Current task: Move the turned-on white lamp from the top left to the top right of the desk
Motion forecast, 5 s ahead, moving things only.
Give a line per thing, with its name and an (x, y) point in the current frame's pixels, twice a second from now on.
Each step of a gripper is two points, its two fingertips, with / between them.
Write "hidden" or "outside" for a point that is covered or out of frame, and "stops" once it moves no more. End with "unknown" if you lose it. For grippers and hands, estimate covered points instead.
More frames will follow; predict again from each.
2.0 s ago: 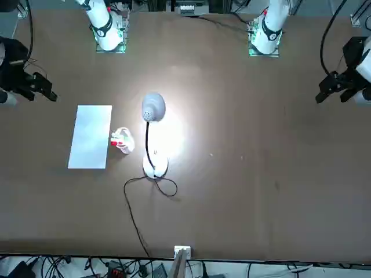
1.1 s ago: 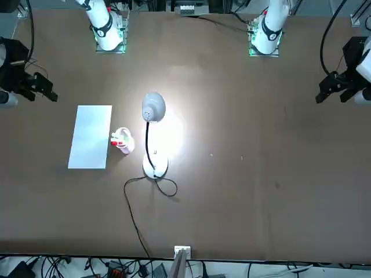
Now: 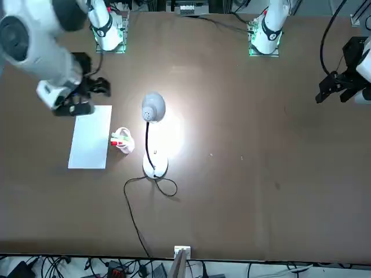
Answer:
white gooseneck desk lamp: (154, 136) (154, 136) (154, 136) (154, 136) (154, 136) (154, 136) (152, 136) (144, 136) (108, 151) (50, 167) (25, 160)
left gripper: (89, 97)/(109, 96) (130, 87)/(148, 90) (138, 104)/(158, 107) (136, 108)/(155, 111) (139, 112)/(158, 115) (140, 116)/(158, 119) (137, 121)/(154, 124) (125, 129)/(141, 133) (81, 146)/(94, 153) (22, 160)/(29, 171) (0, 156)/(1, 170)

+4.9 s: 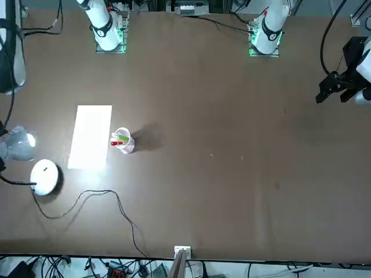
white gooseneck desk lamp: (26, 161) (23, 156) (27, 164) (31, 166) (32, 159) (33, 155) (34, 156) (34, 158) (37, 158) stops
left gripper: (0, 158)/(1, 171) (0, 153)/(0, 167) (0, 156)/(1, 169) (1, 155)/(4, 168) (5, 149)/(8, 162) (6, 146)/(10, 159) (6, 147)/(10, 160) (8, 147)/(13, 159) (15, 146)/(19, 158) (15, 147)/(19, 160) (15, 148)/(19, 162)

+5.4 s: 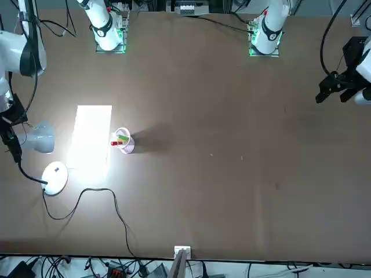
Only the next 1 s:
left gripper: (16, 149)/(19, 163) outside (0, 111)/(18, 109)

